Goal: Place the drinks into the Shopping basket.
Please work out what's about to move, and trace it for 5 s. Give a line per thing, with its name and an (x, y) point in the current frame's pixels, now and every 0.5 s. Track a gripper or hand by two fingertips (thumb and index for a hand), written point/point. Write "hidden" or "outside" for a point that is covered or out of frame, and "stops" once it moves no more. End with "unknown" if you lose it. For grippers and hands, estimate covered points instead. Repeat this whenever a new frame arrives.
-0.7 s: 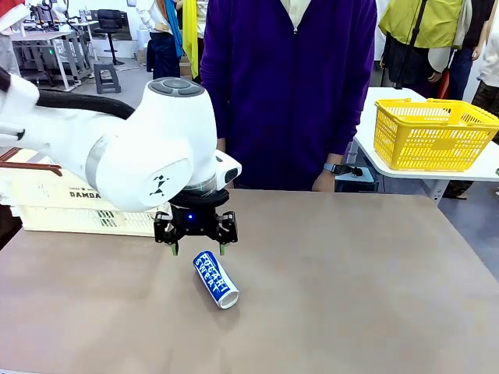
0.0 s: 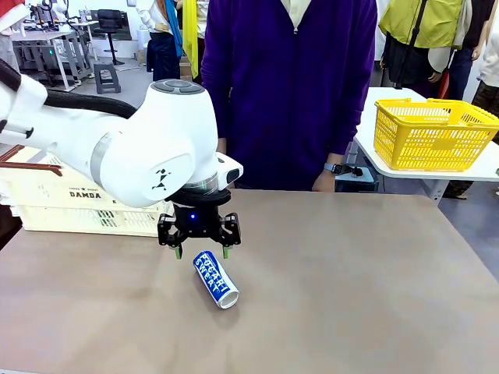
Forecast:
blue and white Pocari Sweat can: (216, 280) (216, 280) (216, 280) (216, 280) (216, 280) (217, 272) (219, 252) (155, 132) (124, 123) (123, 127) (126, 159)
black gripper with green fingertips: (179, 259)/(226, 258) (186, 266)/(231, 259) (193, 272)/(235, 259) (195, 278)/(235, 262) (197, 285)/(233, 271) (203, 281)/(233, 270) (205, 258)/(232, 248) (142, 137)/(172, 131) (112, 127)/(140, 125) (111, 132)/(139, 130) (117, 161)/(143, 161)
human hand on the left: (232, 187)/(226, 197) (232, 187)/(226, 197) (232, 187)/(226, 197) (232, 187)/(226, 197) (232, 187)/(226, 197) (231, 187)/(226, 197) (230, 188)/(224, 197) (226, 188)/(220, 197) (224, 189)/(218, 197) (222, 189)/(216, 197) (220, 189)/(214, 197)
human hand on the right: (313, 191)/(319, 201) (312, 191)/(318, 201) (311, 191)/(318, 201) (311, 191)/(317, 201) (311, 191)/(317, 201) (310, 191)/(316, 201) (307, 191)/(313, 201) (304, 192)/(311, 202) stops

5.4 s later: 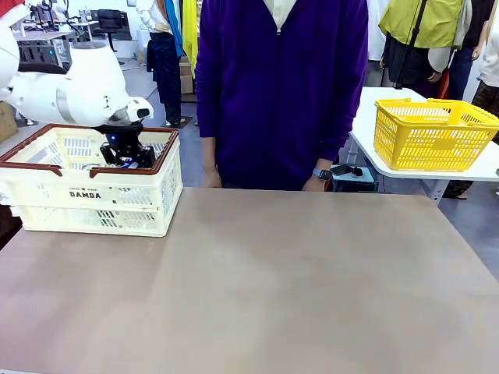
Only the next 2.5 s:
blue and white Pocari Sweat can: (128, 173) (129, 177) (132, 194) stops
black gripper with green fingertips: (119, 174)/(143, 175) (119, 177)/(145, 178) (119, 162)/(151, 164) (100, 132)/(125, 124) (41, 134)/(31, 95) (20, 168)/(2, 125)

